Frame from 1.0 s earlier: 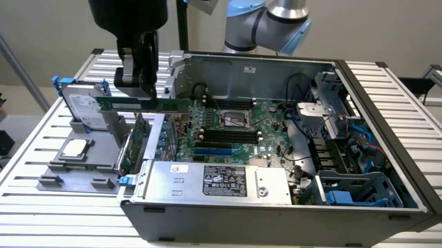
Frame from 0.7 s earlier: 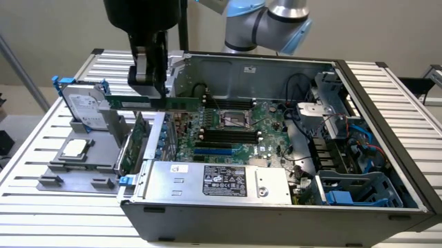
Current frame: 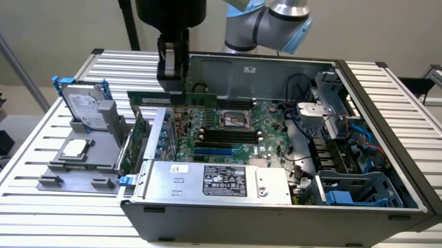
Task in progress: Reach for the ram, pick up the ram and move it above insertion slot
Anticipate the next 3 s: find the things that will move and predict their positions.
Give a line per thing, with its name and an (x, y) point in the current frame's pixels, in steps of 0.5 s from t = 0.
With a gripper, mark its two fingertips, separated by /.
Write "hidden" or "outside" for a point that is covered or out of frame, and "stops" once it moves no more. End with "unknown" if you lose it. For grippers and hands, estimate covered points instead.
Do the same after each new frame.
green RAM stick: (173, 99) (184, 95) (195, 92) (205, 90) (216, 88) (226, 86) (237, 84)
gripper: (178, 100)/(178, 102) (189, 97)/(189, 98) (200, 92)/(200, 94) (210, 89)/(210, 90) (221, 87)/(221, 88) (233, 87)/(234, 88) (242, 86)/(242, 87)

